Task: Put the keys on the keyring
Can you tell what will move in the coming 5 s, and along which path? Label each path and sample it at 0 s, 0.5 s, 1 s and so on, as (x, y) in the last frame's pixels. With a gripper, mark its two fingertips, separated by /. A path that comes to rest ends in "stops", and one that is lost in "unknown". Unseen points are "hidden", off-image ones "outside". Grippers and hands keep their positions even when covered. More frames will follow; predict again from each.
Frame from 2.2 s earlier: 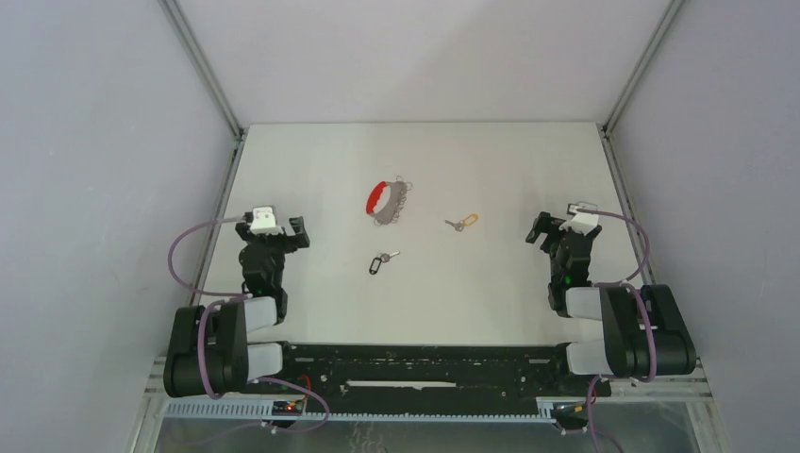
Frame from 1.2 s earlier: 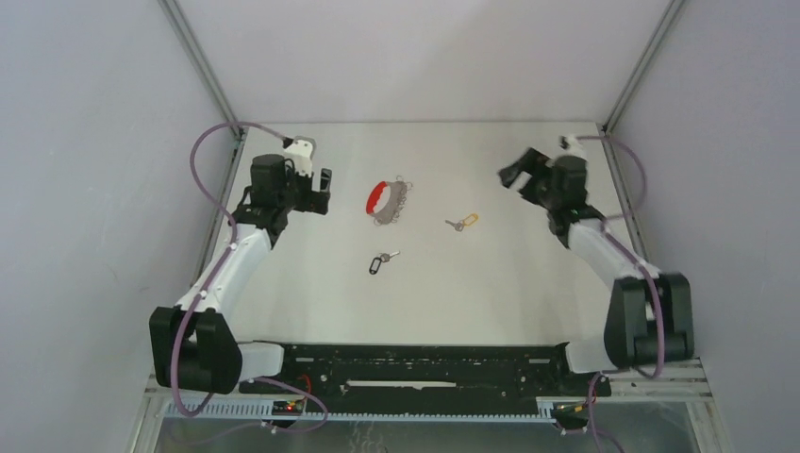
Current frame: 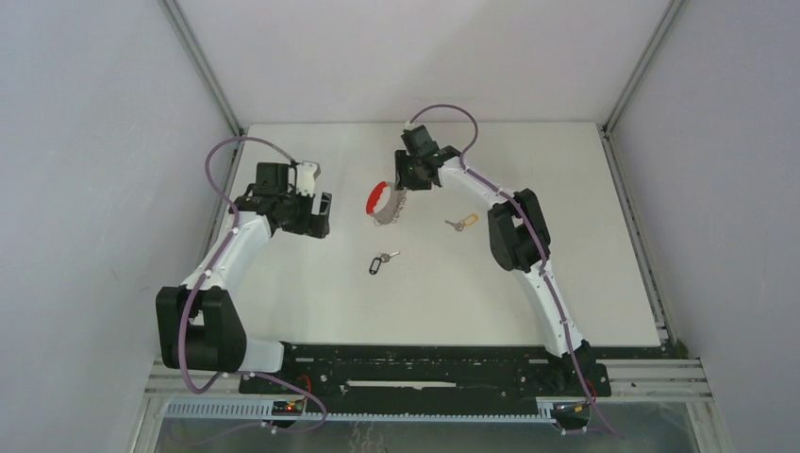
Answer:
metal keyring holder with red handle: (388, 201) (392, 213) (397, 225) (392, 237) (396, 237) (396, 237) (396, 236) (398, 226) (396, 221) (384, 247) (373, 274)
robot's left gripper: (296, 223)/(327, 230) (295, 219)/(325, 225) (294, 221)/(324, 228) (297, 224)/(329, 232) (298, 228)/(329, 237) (297, 229)/(328, 239) (296, 228)/(327, 239) (296, 199)/(327, 214) (333, 202)/(353, 238) (341, 244)/(350, 275) (359, 257)/(362, 279)
robot's right gripper: (398, 188)/(413, 188) (400, 197)/(403, 197) (415, 222)/(415, 222) (404, 235)/(422, 233) (414, 206)/(428, 204) (411, 212)/(421, 210) (417, 212)/(417, 212) (405, 190)/(405, 190) (375, 201)/(375, 201) (376, 258)/(376, 258) (364, 258)/(364, 258)

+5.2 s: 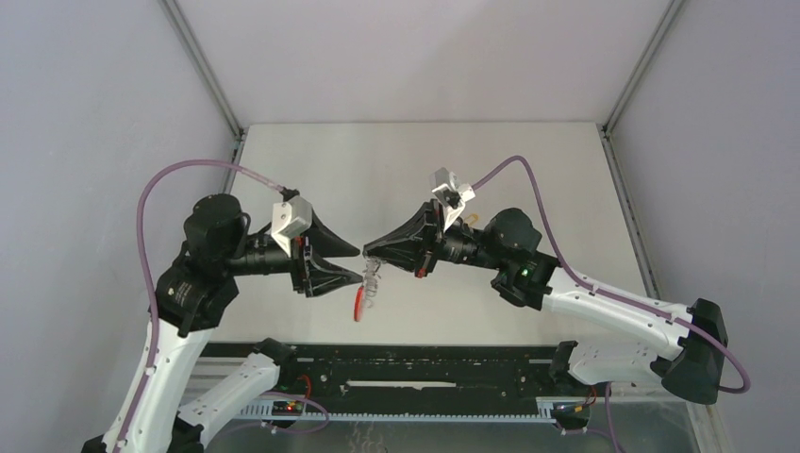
metal keyring holder with red handle: (368, 287) (370, 281) (373, 270) (373, 271) (373, 274) (374, 278) (378, 286) (372, 295) (372, 290) (376, 288) (367, 292)
robot's left gripper: (361, 253)/(363, 276) (371, 248)/(372, 255) (372, 243)/(373, 257) (372, 246)/(372, 267) (369, 255)/(369, 271) (369, 264)/(369, 271) (367, 257)/(366, 276) (366, 265)/(366, 272) stops
robot's right gripper: (364, 249)/(364, 249) (364, 242)/(364, 242) (364, 240)/(364, 240) (363, 244)/(363, 244) (362, 246)/(362, 246) (363, 253)/(363, 253) (363, 257)/(363, 257) (362, 259)/(362, 259) (359, 259)/(359, 259) (357, 257)/(357, 257) (369, 275)/(366, 253)

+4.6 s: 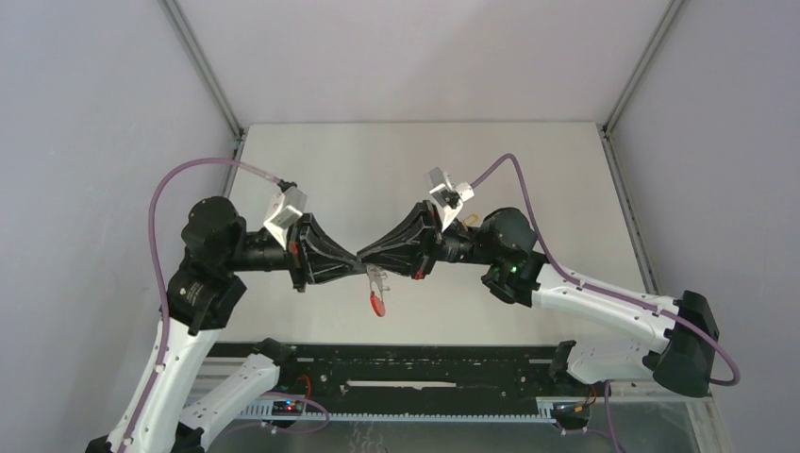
metal keyring holder with red handle: (376, 288) (365, 293) (362, 295) (364, 293) (364, 295) (365, 290) (365, 294) (368, 293) (388, 278) (374, 304) (373, 306)
robot's left gripper: (367, 266)/(367, 266) (362, 271)/(362, 271) (360, 273)/(360, 273) (361, 275)/(361, 275) (360, 277)/(360, 277) (360, 276)/(360, 276) (359, 274)/(359, 274) (359, 272)/(359, 277) (362, 262)/(363, 283) (372, 266)/(372, 276) (373, 275)/(372, 281)
robot's right gripper: (357, 257)/(357, 257) (380, 276)/(378, 251) (379, 287)/(379, 268) (370, 281)/(372, 264) (376, 291)/(376, 273) (363, 284)/(363, 269) (359, 285)/(359, 274) (358, 274)/(358, 274) (389, 262)/(389, 262) (382, 270)/(382, 270) (374, 271)/(374, 271)

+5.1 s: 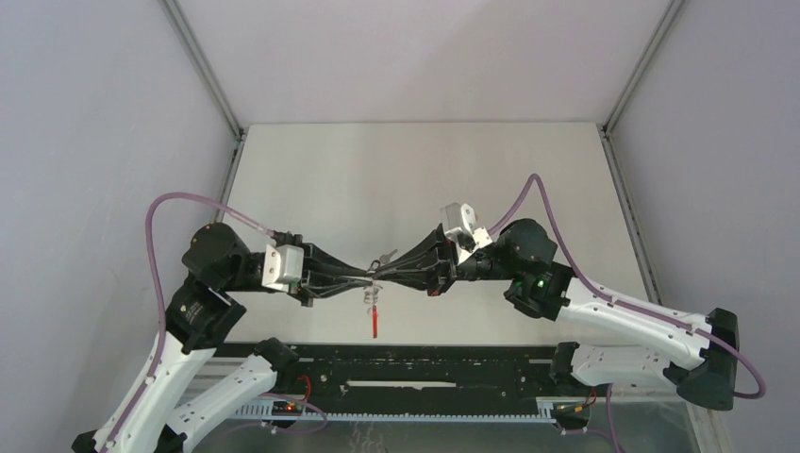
metal keyring holder with red handle: (372, 307) (370, 308) (381, 289) (377, 294) (381, 298) (387, 293) (388, 291) (383, 302) (381, 302) (383, 303) (389, 301)
robot's right gripper: (374, 271)/(374, 271) (373, 275)/(373, 271) (373, 263)/(373, 250) (378, 280)/(378, 272) (373, 278)/(373, 272) (374, 274)/(374, 274) (373, 269)/(373, 269) (369, 271)/(369, 271) stops

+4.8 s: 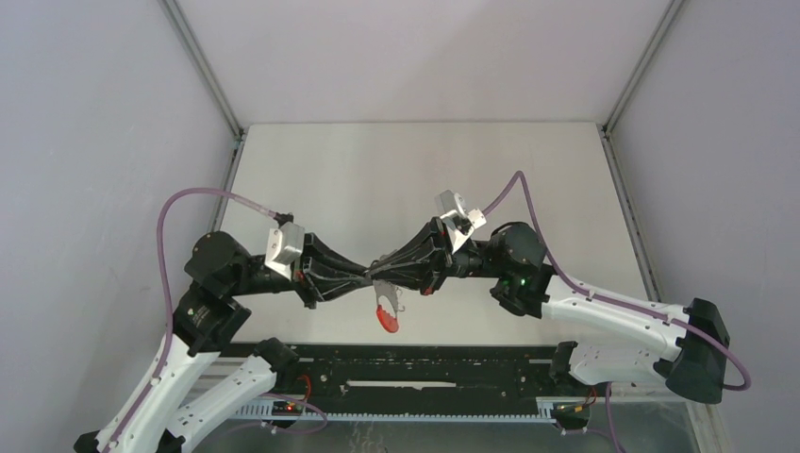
metal keyring holder with red handle: (388, 303) (387, 296) (373, 289) (373, 290) (375, 298) (375, 302) (375, 302) (377, 300) (376, 304) (377, 309) (380, 301)
robot's right gripper: (366, 273)/(366, 273) (365, 269)/(365, 269) (379, 284)/(377, 272) (378, 282)/(377, 267) (369, 296)/(368, 281) (368, 287)/(368, 276) (369, 282)/(369, 282) (373, 281)/(373, 281) (371, 283)/(371, 283) (370, 285)/(370, 285) (374, 276)/(376, 249)

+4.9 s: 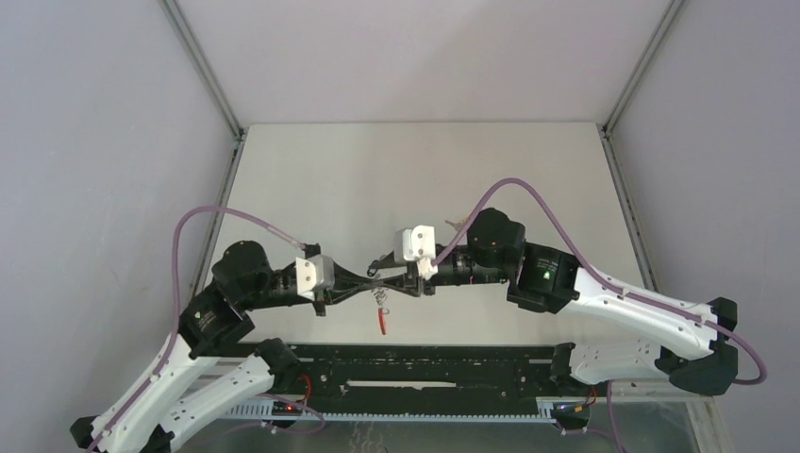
metal keyring holder with red handle: (381, 307) (373, 264) (369, 268) (371, 267) (369, 267) (369, 269) (370, 268) (373, 269) stops
robot's left gripper: (376, 283)/(376, 283) (369, 249)/(369, 249) (366, 252)/(366, 252) (365, 250)/(365, 250) (365, 248)/(365, 248) (365, 249)/(365, 249) (365, 249)/(365, 249) (364, 250)/(364, 250) stops
robot's right gripper: (370, 280)/(370, 265) (425, 221)/(451, 199) (452, 227)/(473, 218) (453, 215)/(466, 210) (460, 228)/(474, 225) (459, 223)/(470, 221) (461, 222)/(467, 221) (462, 222)/(462, 222) (447, 239)/(447, 239) (458, 216)/(472, 215) (457, 220)/(471, 219)

